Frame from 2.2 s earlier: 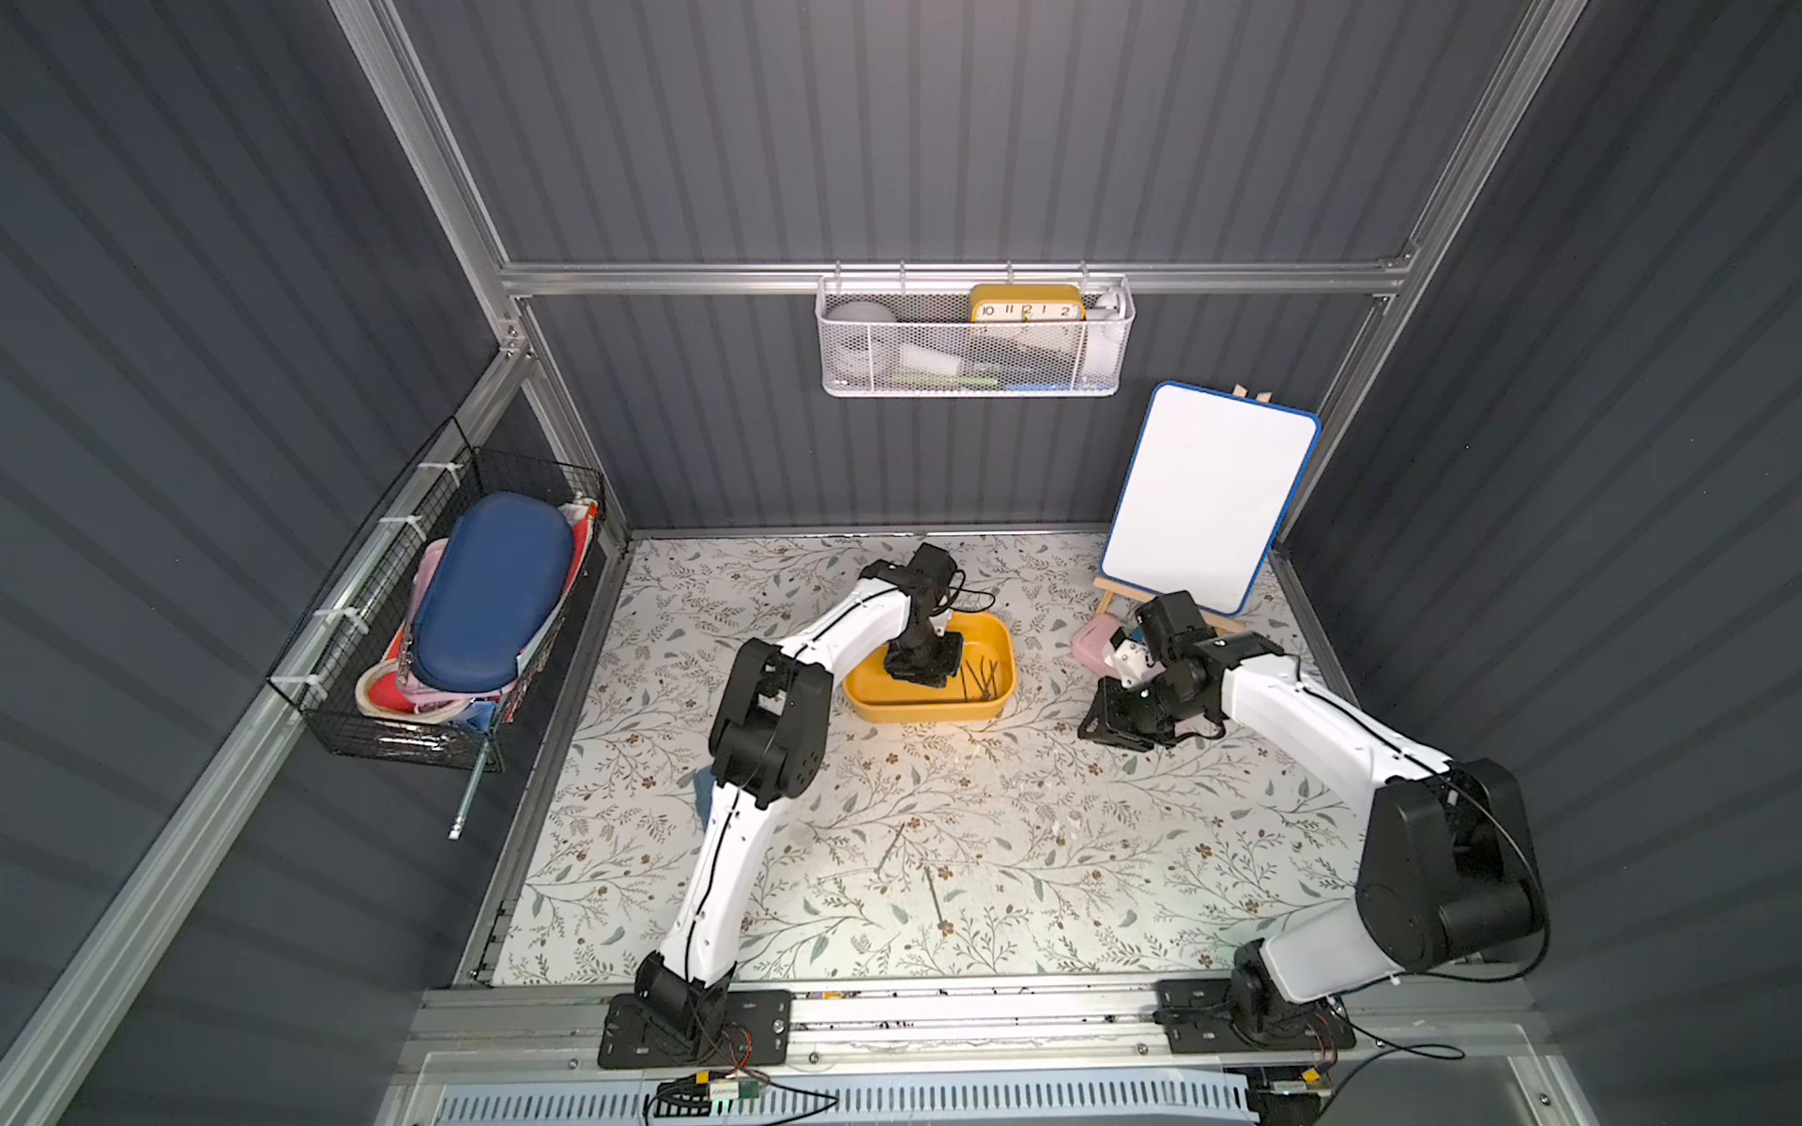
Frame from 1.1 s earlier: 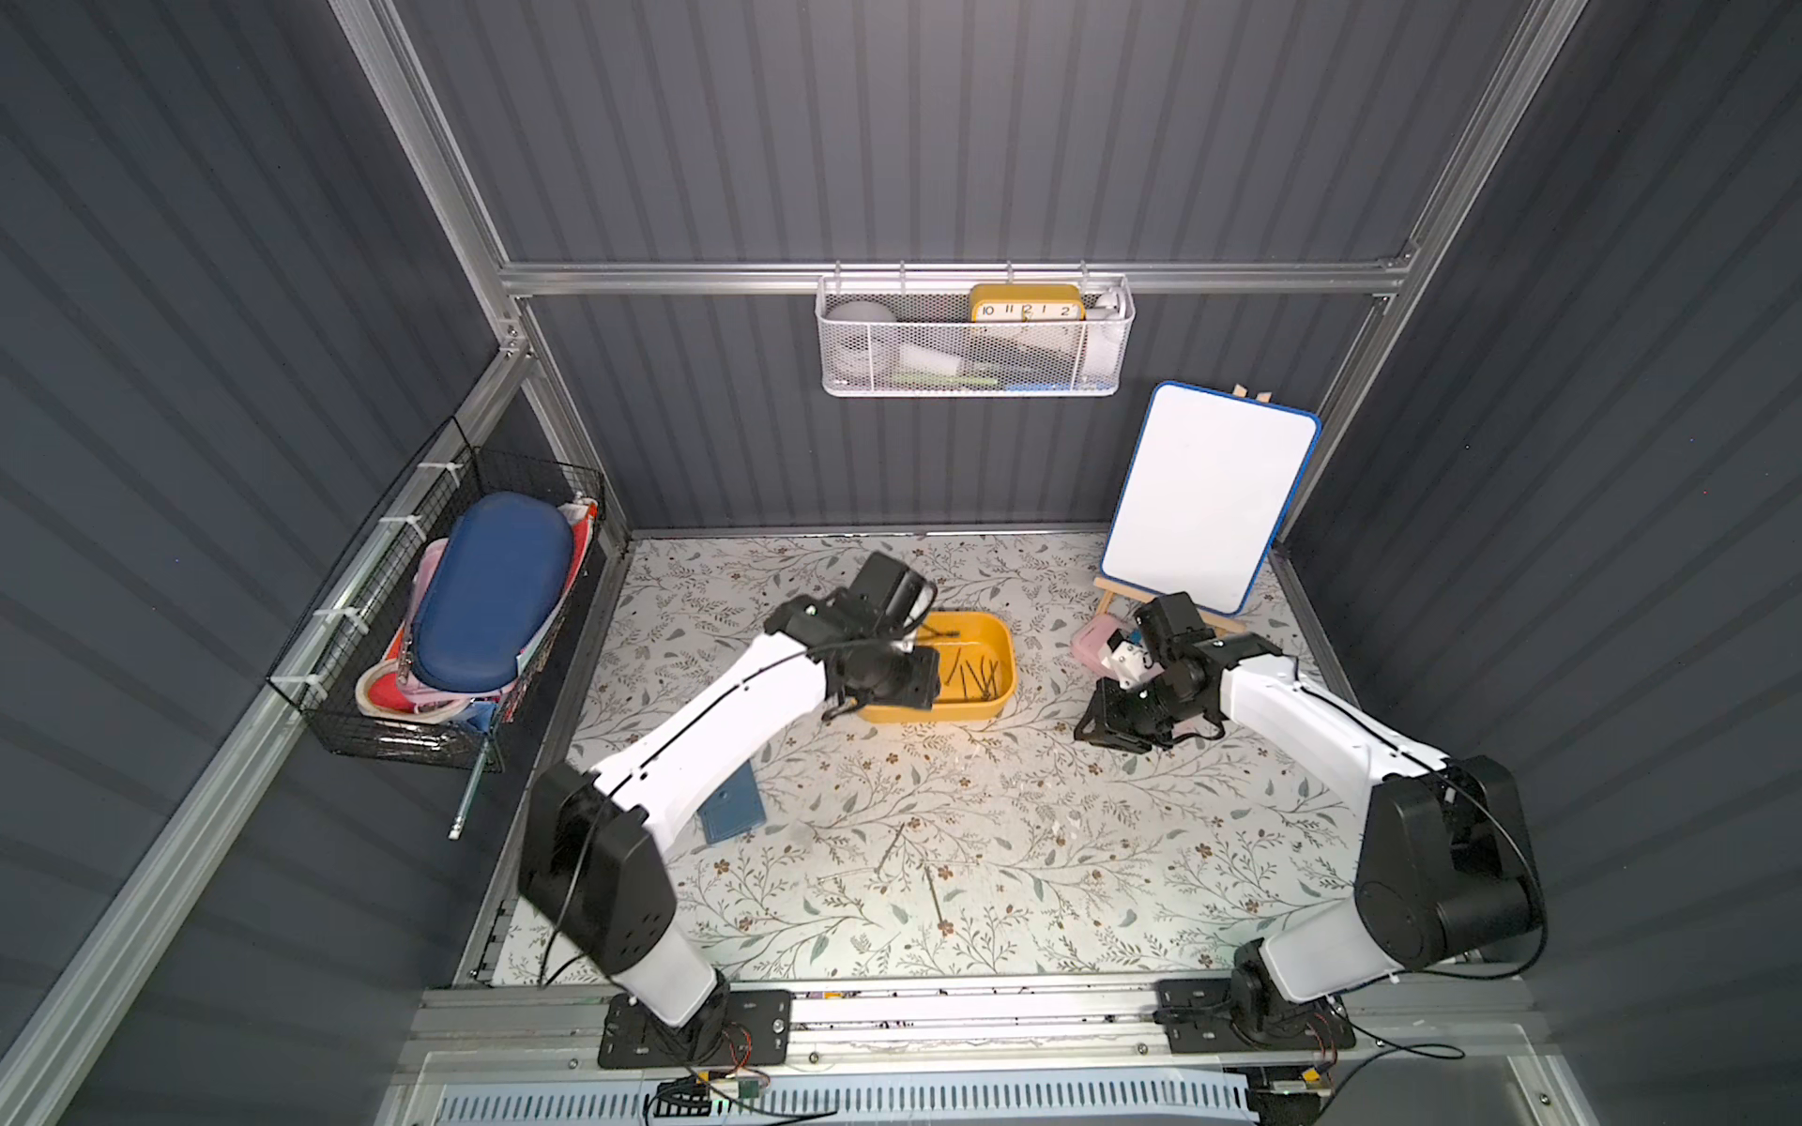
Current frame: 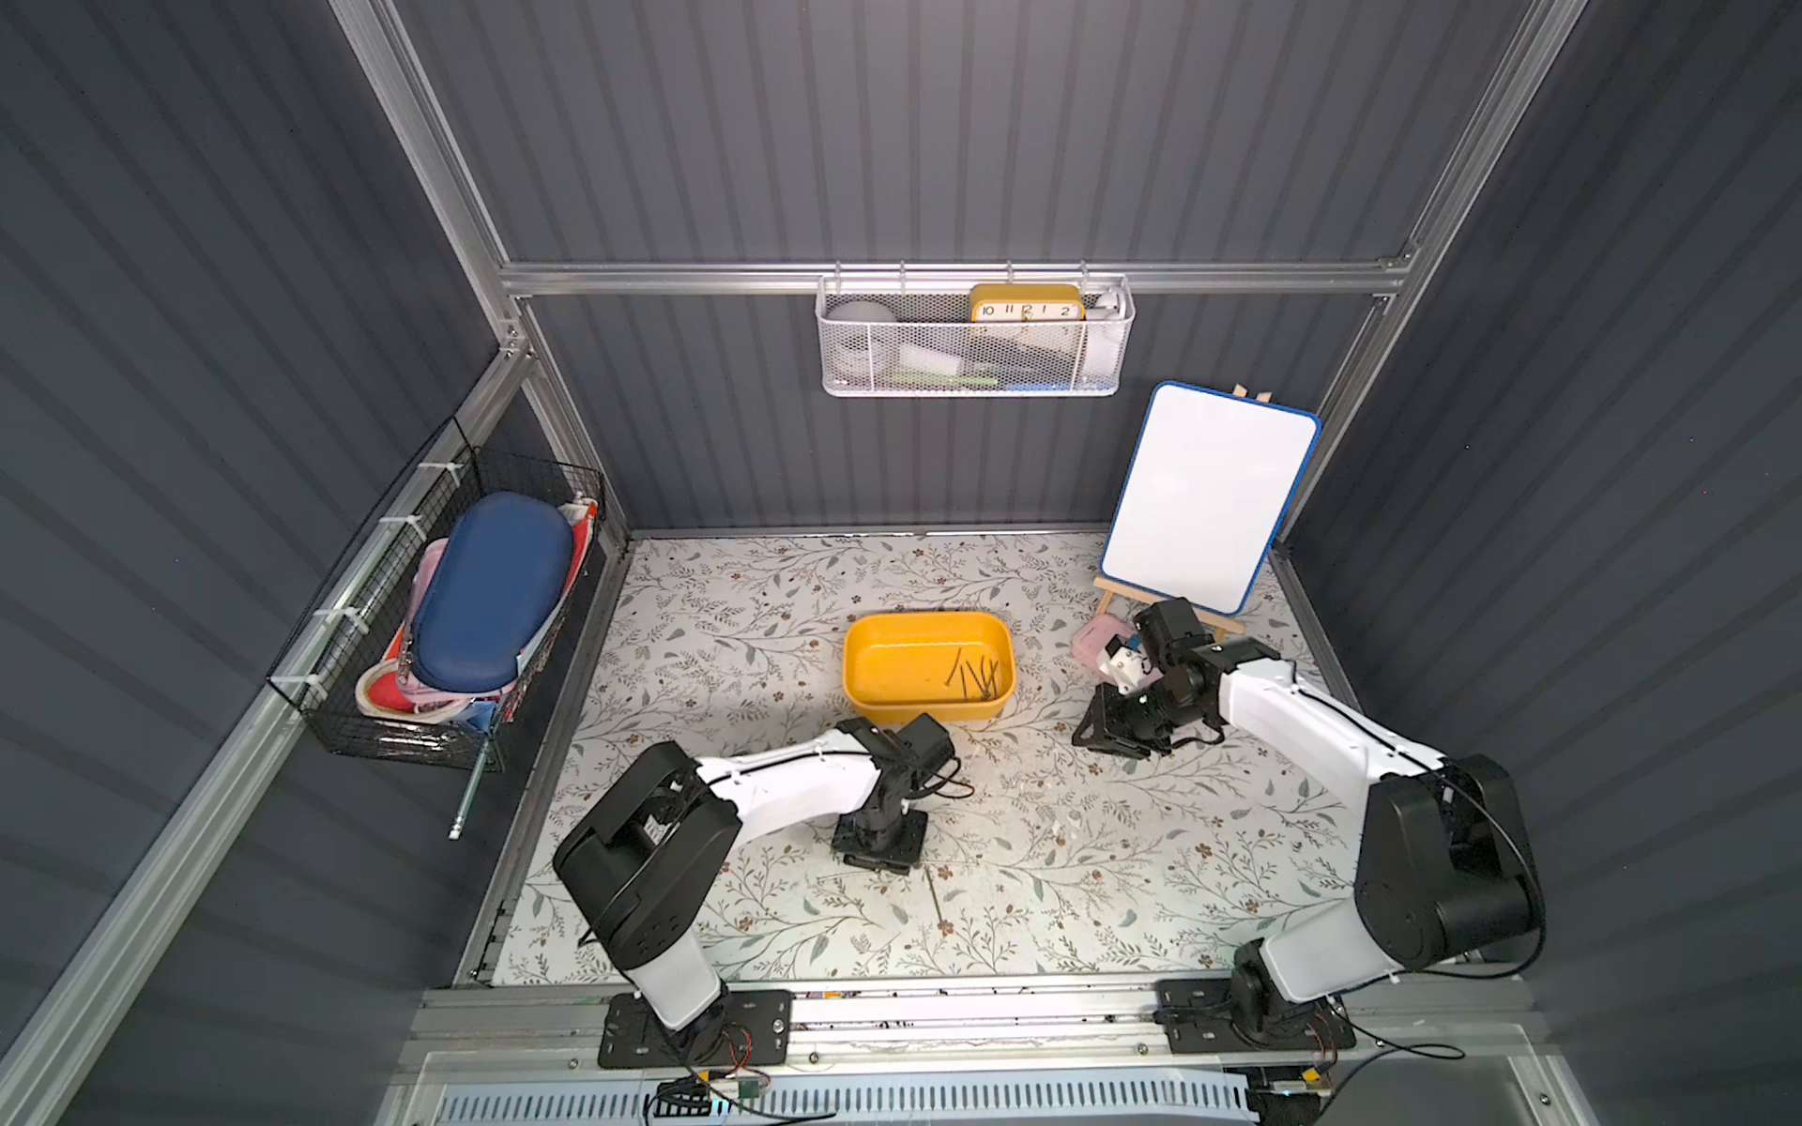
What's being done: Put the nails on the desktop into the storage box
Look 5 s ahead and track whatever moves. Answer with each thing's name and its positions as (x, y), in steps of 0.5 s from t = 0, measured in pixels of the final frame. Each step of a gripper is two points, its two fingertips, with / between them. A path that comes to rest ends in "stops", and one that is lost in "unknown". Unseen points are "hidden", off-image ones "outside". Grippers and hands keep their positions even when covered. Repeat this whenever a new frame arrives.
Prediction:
robot's left gripper: (875, 857)/(897, 862) (881, 858)/(882, 858) (924, 795)/(925, 795) (962, 652)/(963, 652) (937, 643)/(937, 644) (931, 673)/(931, 673) (919, 671)/(943, 673) (919, 615)/(953, 618) (870, 654)/(909, 658) (852, 779)/(892, 781) (815, 860)/(854, 863)
robot's right gripper: (1076, 737)/(1089, 740) (1075, 736)/(1089, 740) (1075, 736)/(1089, 740) (1065, 748)/(1079, 750) (1047, 802)/(1063, 801) (1046, 810)/(1062, 809) (1042, 814)/(1058, 813) (961, 874)/(980, 865) (942, 865)/(960, 850) (958, 869)/(977, 854) (976, 848)/(996, 837)

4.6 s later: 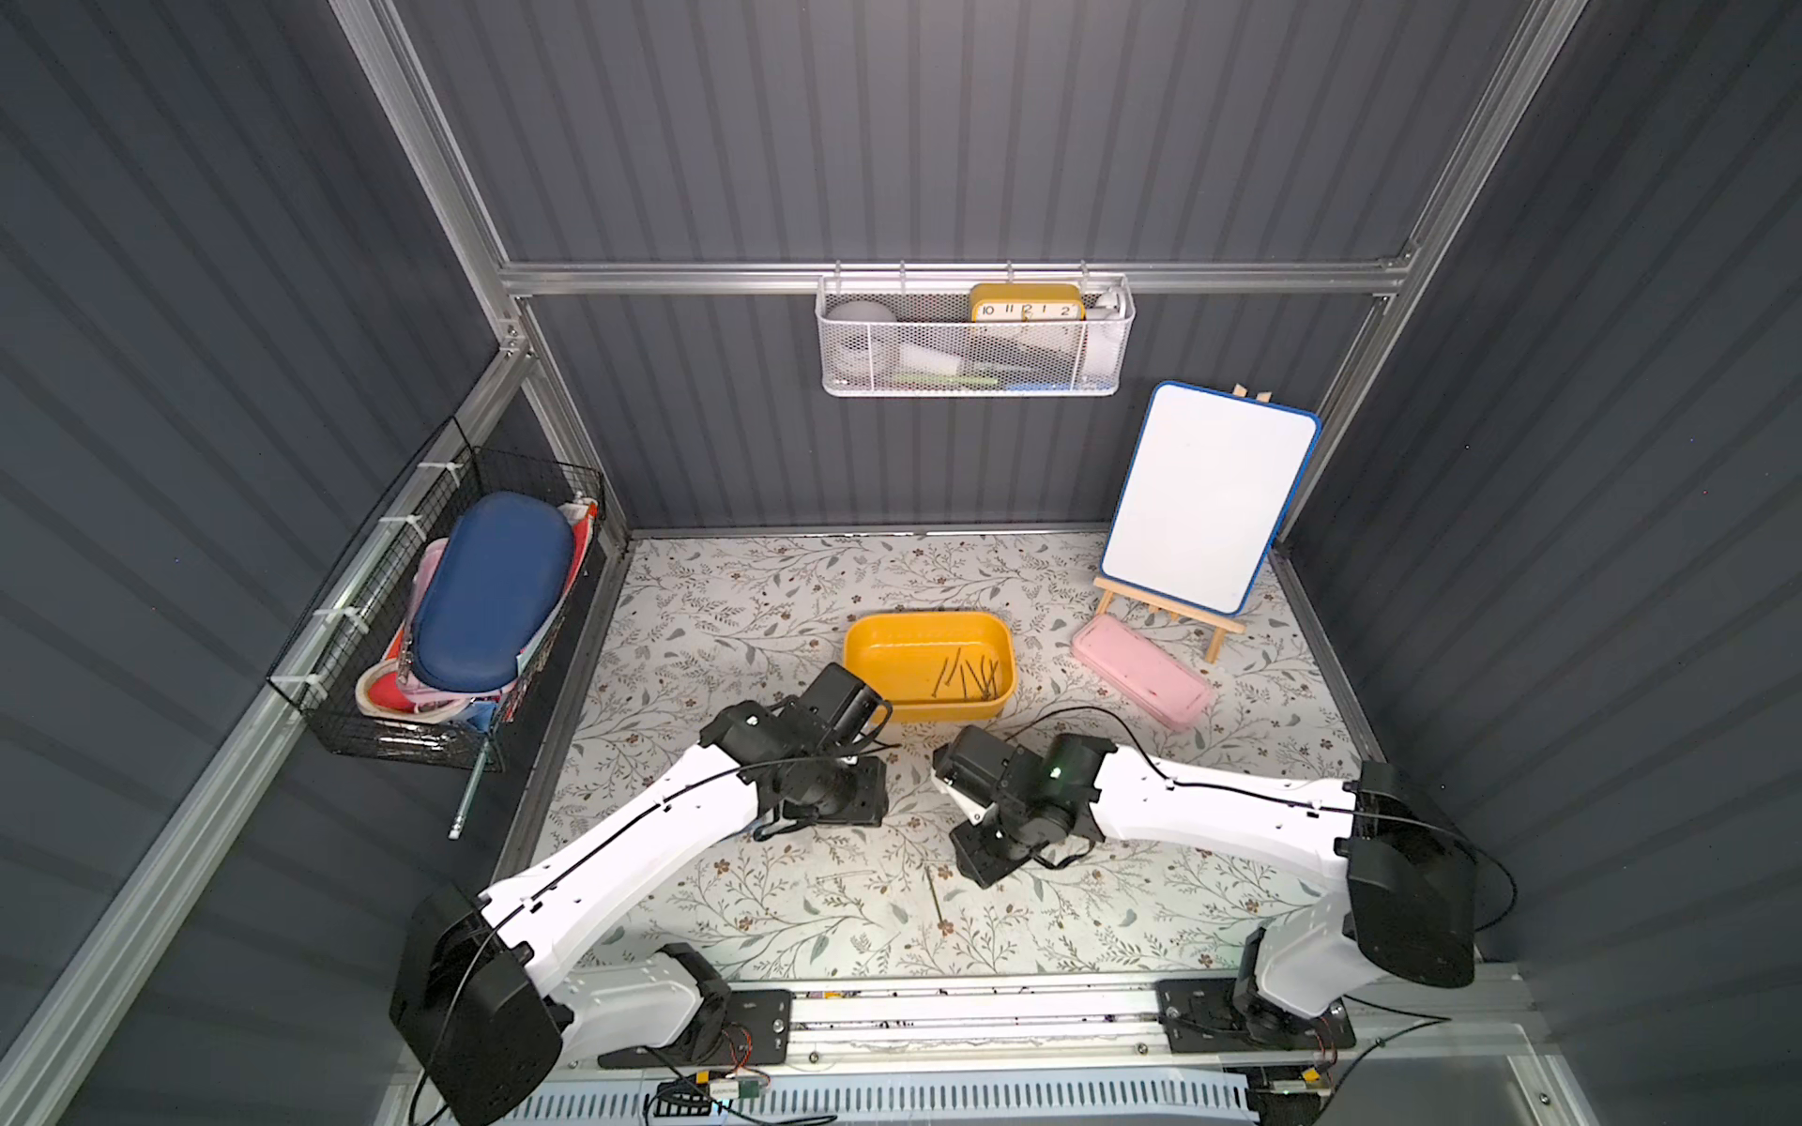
robot's left gripper: (845, 799)/(882, 801) (813, 865)/(853, 869) (823, 861)/(868, 868) (830, 861)/(874, 867) (831, 865)/(872, 871) (833, 871)/(866, 877) (843, 872)/(859, 874) (834, 871)/(866, 876) (838, 895)/(852, 898) (843, 900)/(843, 900) (872, 848)/(873, 848)

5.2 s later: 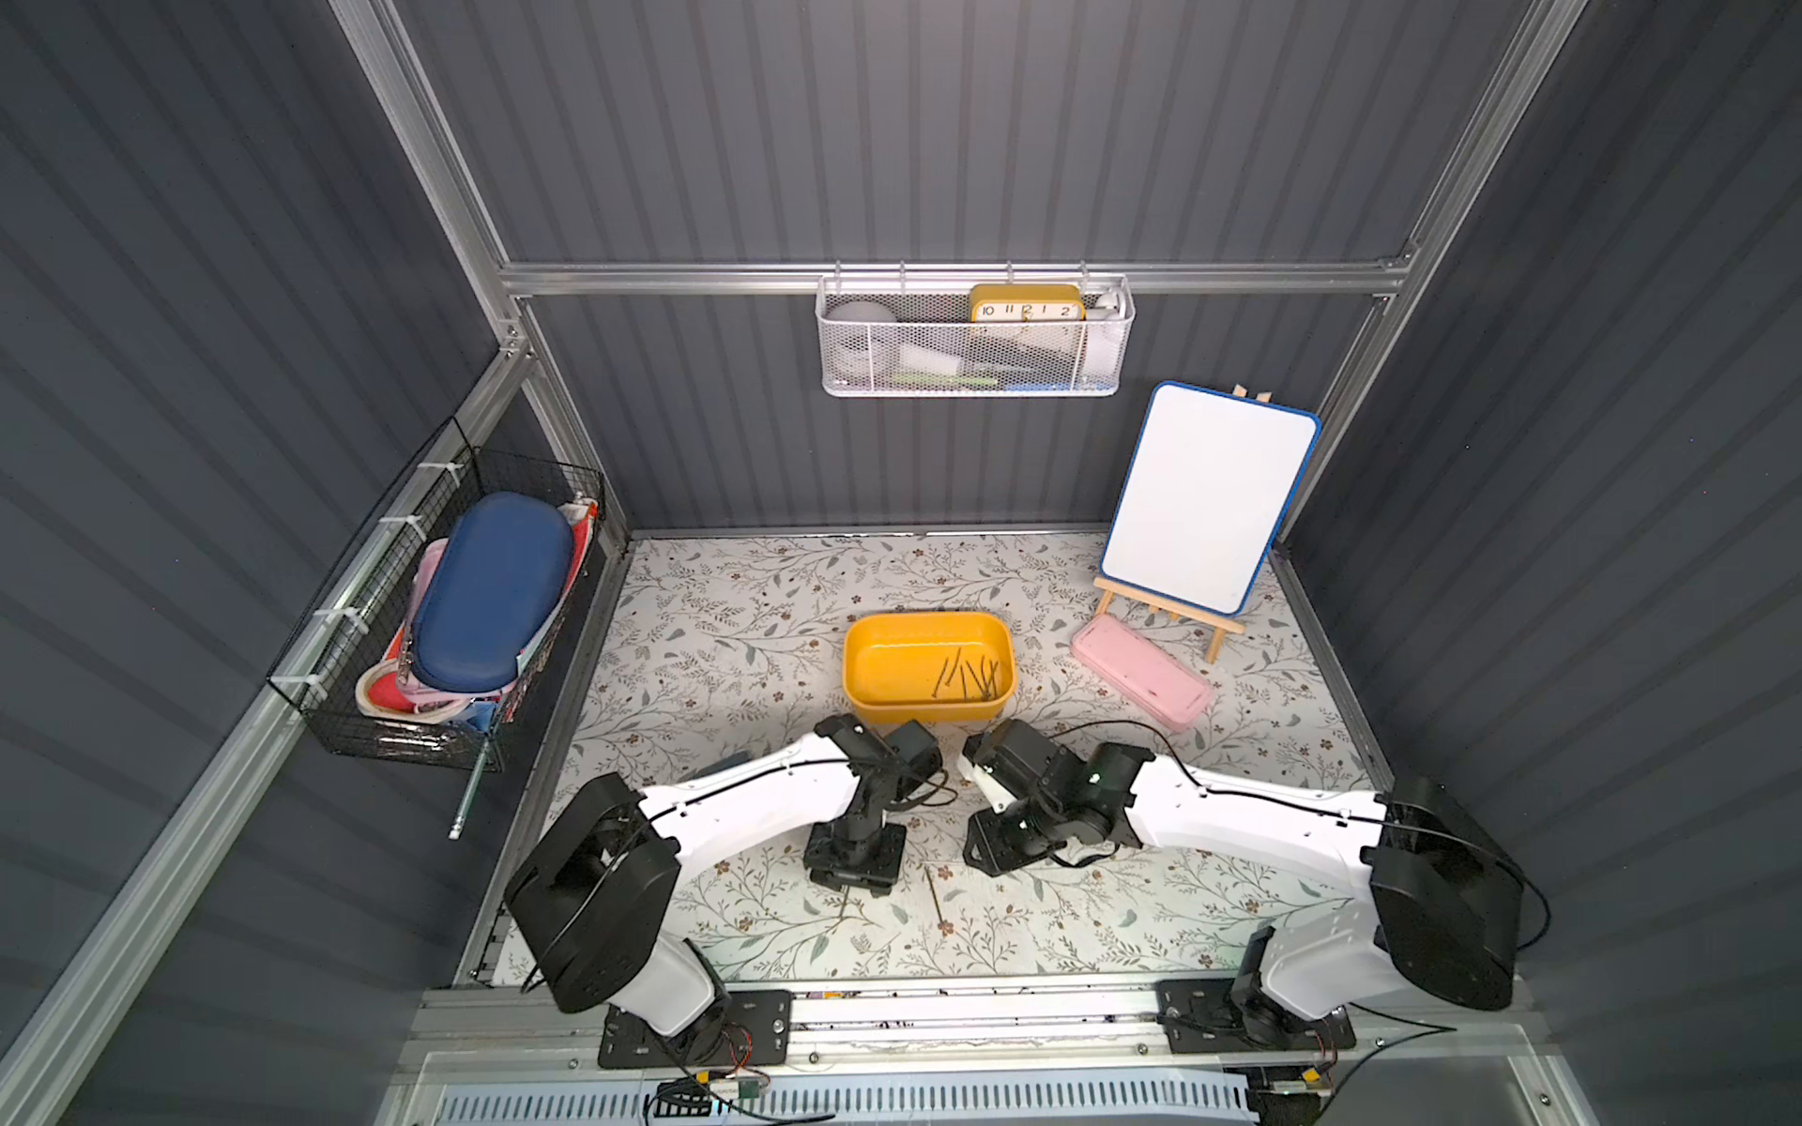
robot's left gripper: (841, 879)/(874, 885) (821, 909)/(855, 911) (827, 906)/(846, 907) (833, 905)/(841, 905) (838, 907)/(838, 907) (833, 907)/(848, 908) (843, 907)/(846, 907) (854, 899)/(856, 899) (908, 862)/(910, 862) (956, 791)/(957, 791) (956, 663)/(958, 663)
robot's right gripper: (965, 855)/(983, 846) (964, 855)/(983, 846) (964, 855)/(982, 846) (964, 851)/(982, 841) (965, 850)/(982, 841) (965, 850)/(983, 841) (966, 852)/(984, 842) (967, 853)/(985, 843) (980, 835)/(998, 826) (1032, 795)/(1051, 791) (1046, 789)/(1065, 786)

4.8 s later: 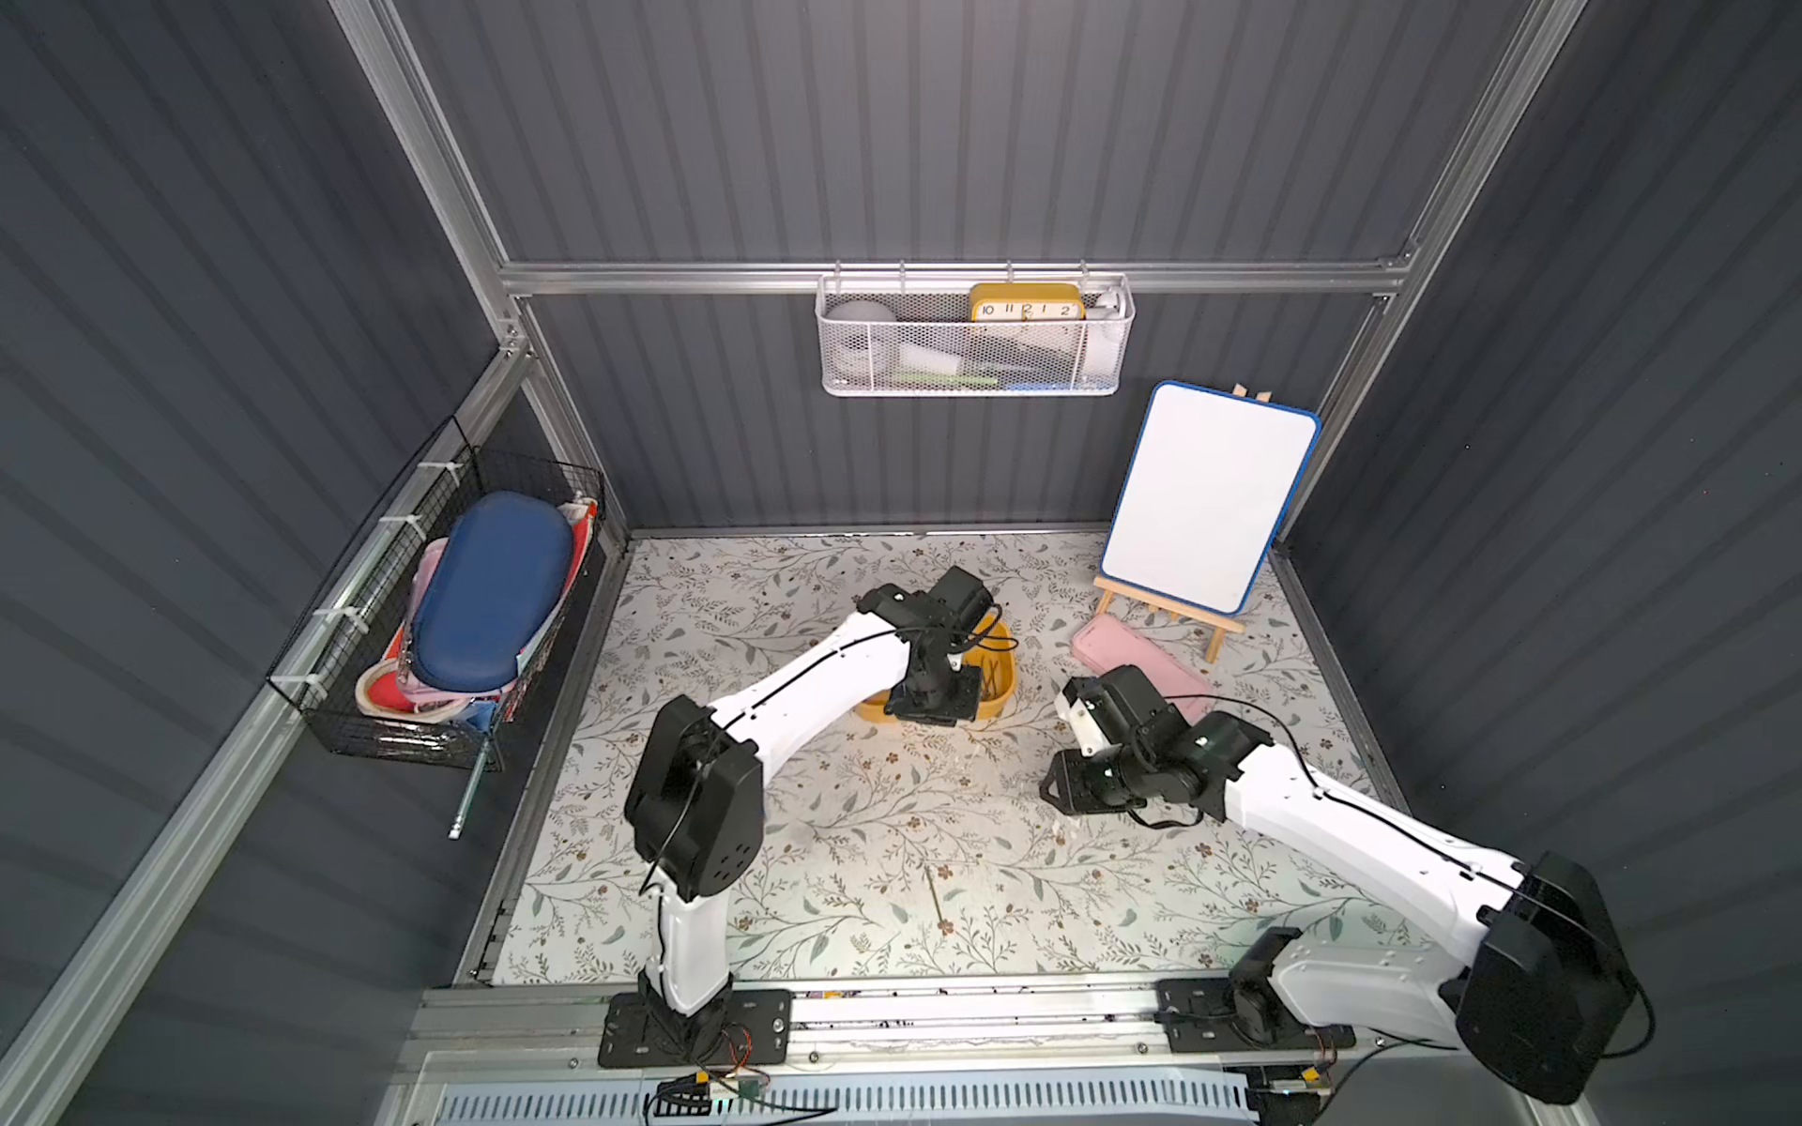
thin dark nail: (932, 892) (932, 892) (932, 892) (932, 892) (932, 892) (932, 892) hidden hidden hidden hidden (946, 836)
robot's left gripper: (952, 712)/(953, 712) (948, 663)/(949, 664) (945, 686)/(946, 686) (933, 682)/(946, 686) (943, 652)/(966, 659) (930, 865)/(959, 872) (934, 907)/(961, 912) (928, 920)/(953, 924) (955, 909)/(982, 913) (970, 848)/(994, 852) (983, 764)/(1005, 767)
robot's right gripper: (1043, 790)/(1062, 787) (1049, 787)/(1068, 784) (1050, 789)/(1068, 786) (1047, 795)/(1066, 793) (1040, 799)/(1059, 797) (1037, 817)/(1056, 815) (1031, 818)/(1049, 816) (1028, 815)/(1046, 813) (1028, 815)/(1046, 813) (1061, 808)/(1082, 807) (1083, 816)/(1104, 816)

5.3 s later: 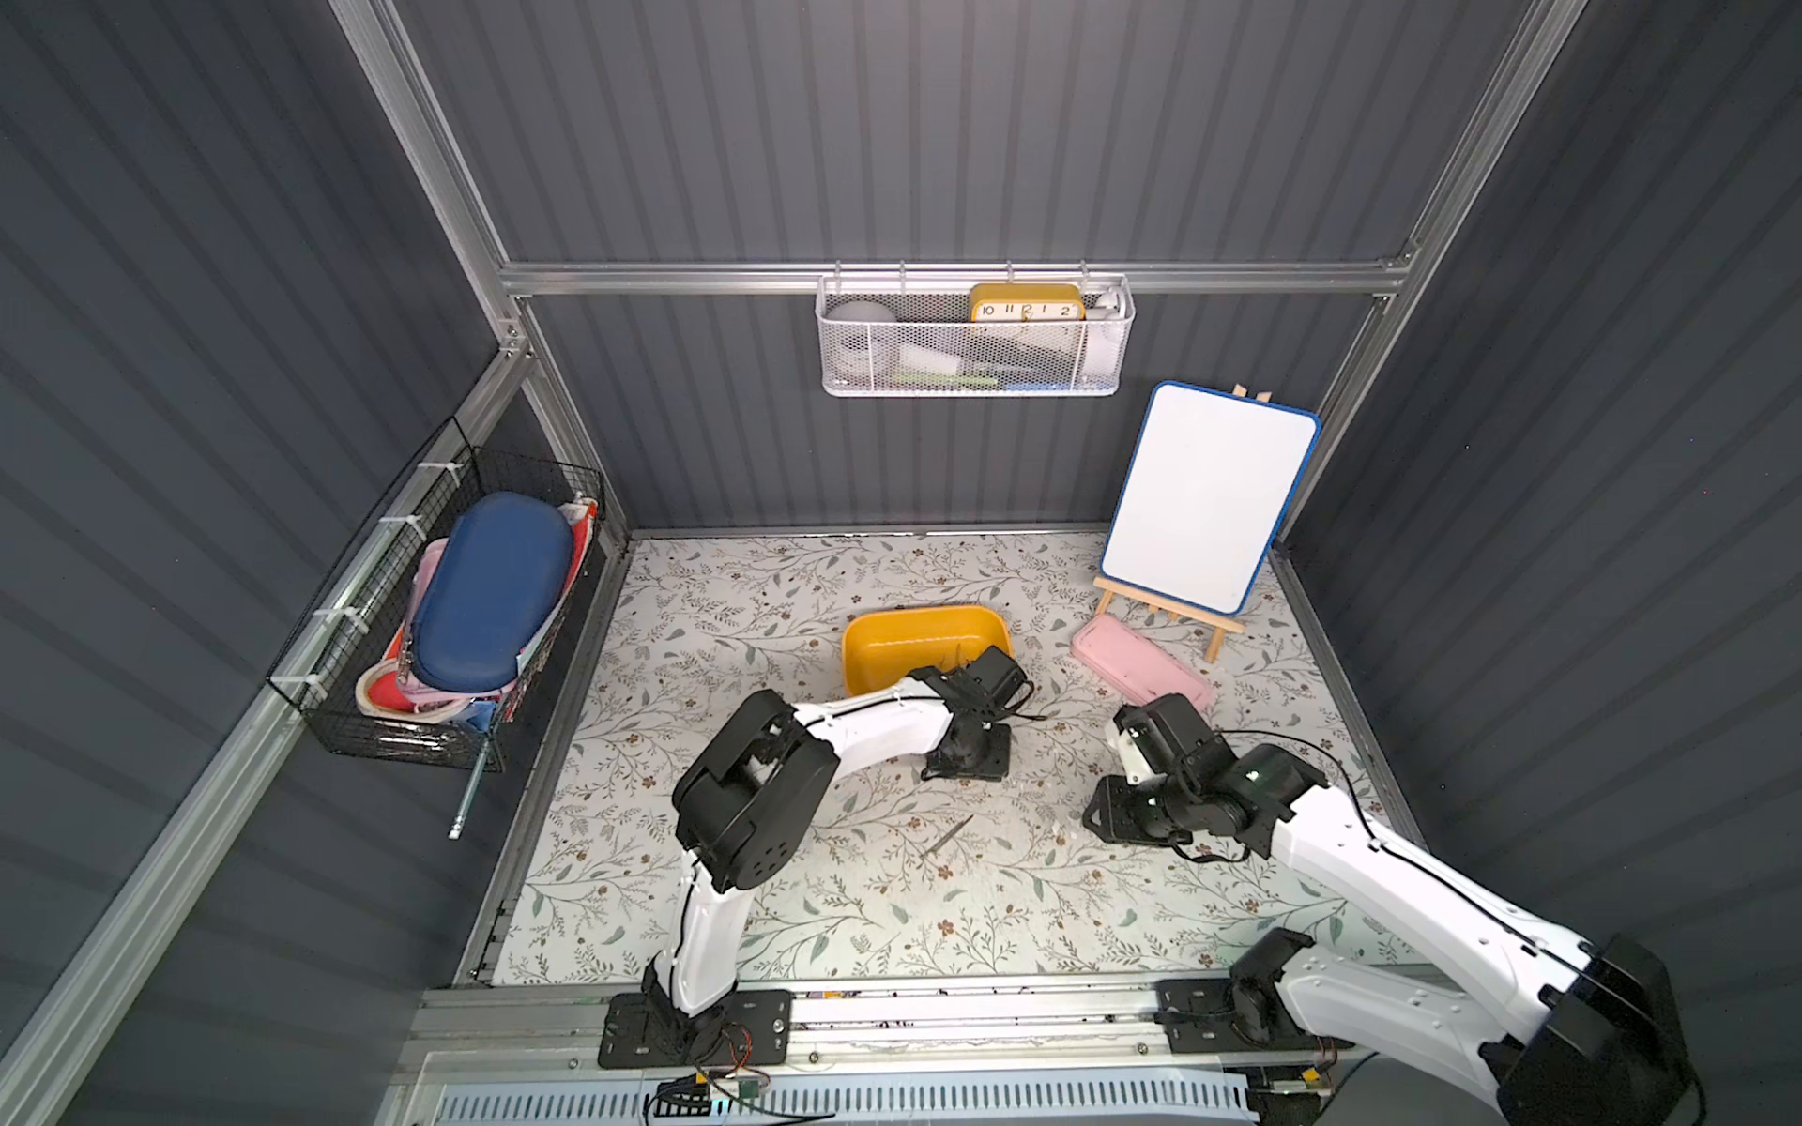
robot's left gripper: (969, 763)/(992, 765) (899, 848)/(923, 851) (906, 846)/(928, 849) (930, 840)/(932, 840) (931, 845)/(931, 845) (947, 759)/(947, 759) (908, 674)/(908, 674) (900, 666)/(914, 667) (960, 702)/(983, 709) (923, 846)/(945, 855) (939, 840)/(957, 848)

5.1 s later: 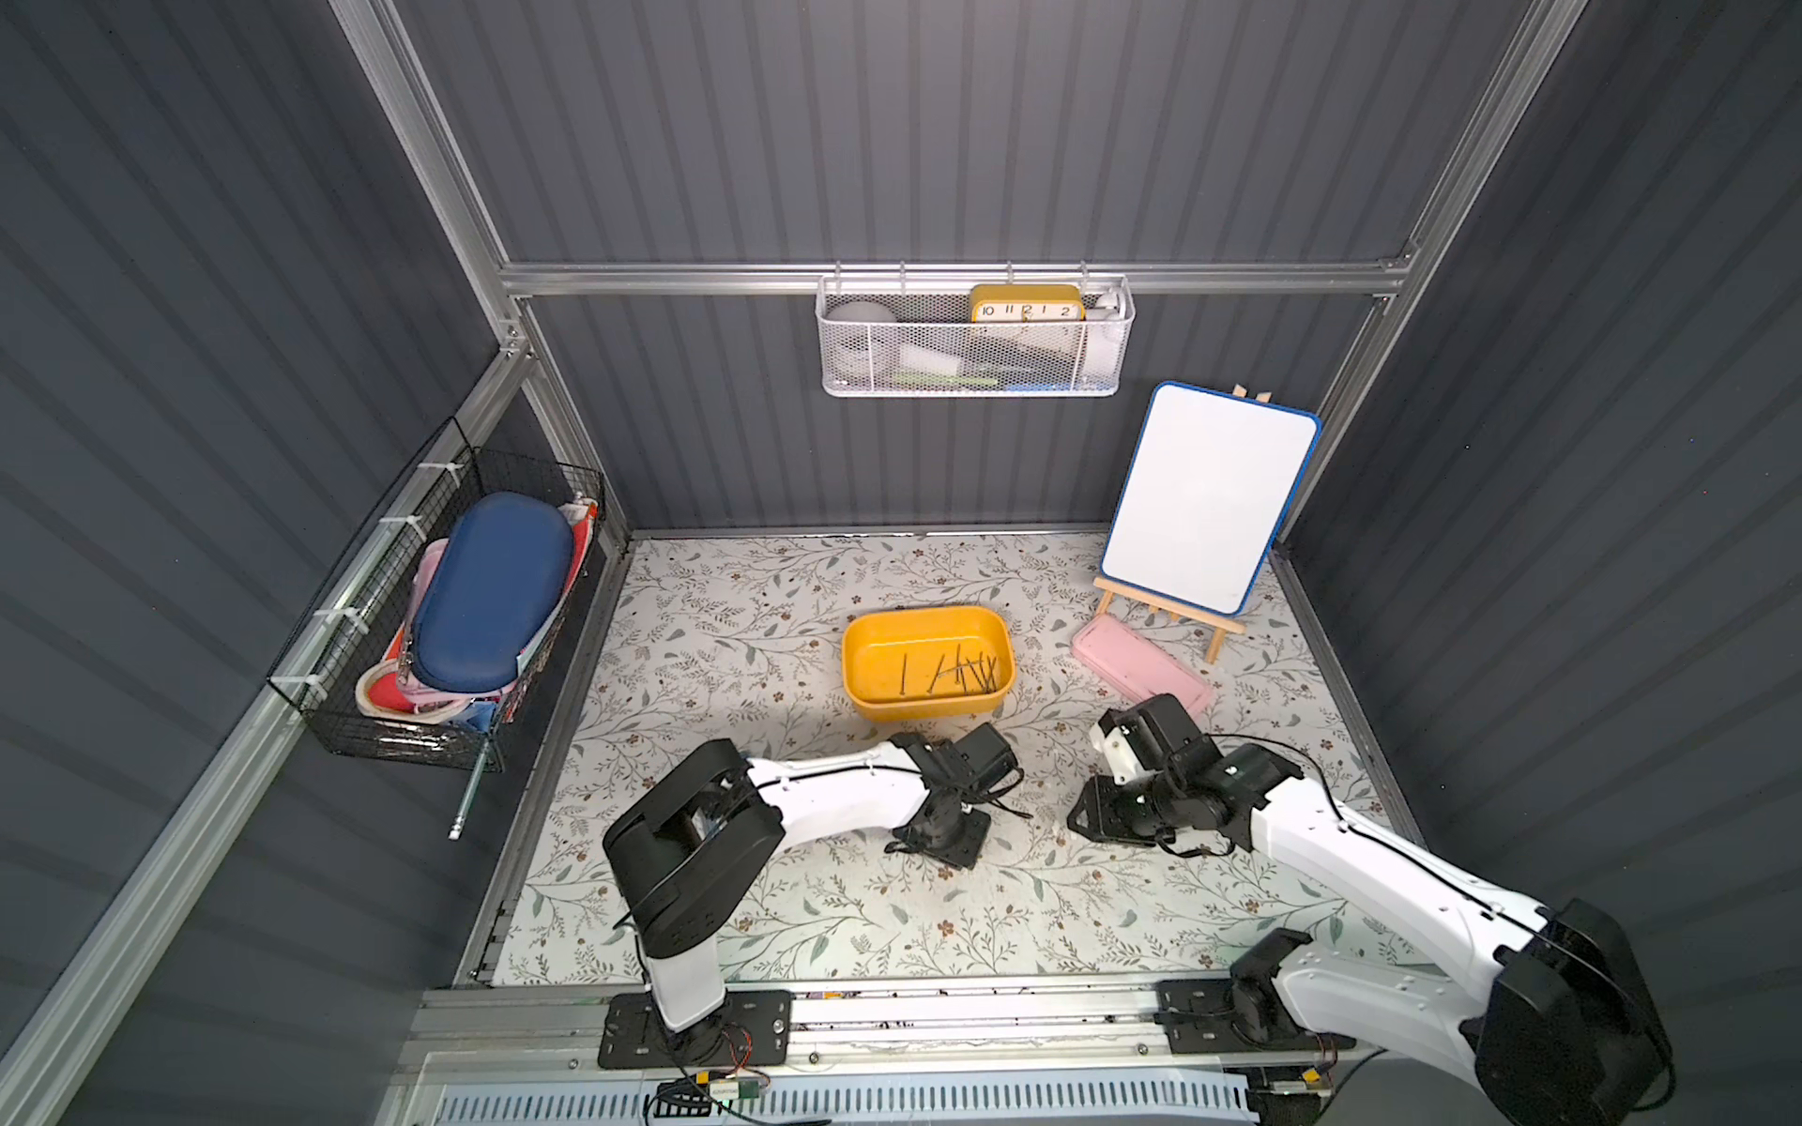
robot's left gripper: (943, 838)/(958, 845) (950, 842)/(950, 842) (998, 770)/(998, 770) (934, 665)/(934, 665) (926, 675)/(926, 675) (921, 665)/(936, 665) (878, 580)/(934, 581) (734, 620)/(805, 612) (695, 663)/(765, 659) (696, 650)/(765, 652) (701, 648)/(769, 652)
robot's right gripper: (1069, 819)/(1089, 819) (1069, 820)/(1089, 821) (1071, 818)/(1091, 818) (1073, 817)/(1092, 817) (1075, 820)/(1094, 821) (1074, 821)/(1093, 821) (1082, 780)/(1102, 781) (1173, 654)/(1253, 671) (1221, 679)/(1295, 703) (1180, 668)/(1249, 683) (1180, 660)/(1248, 675)

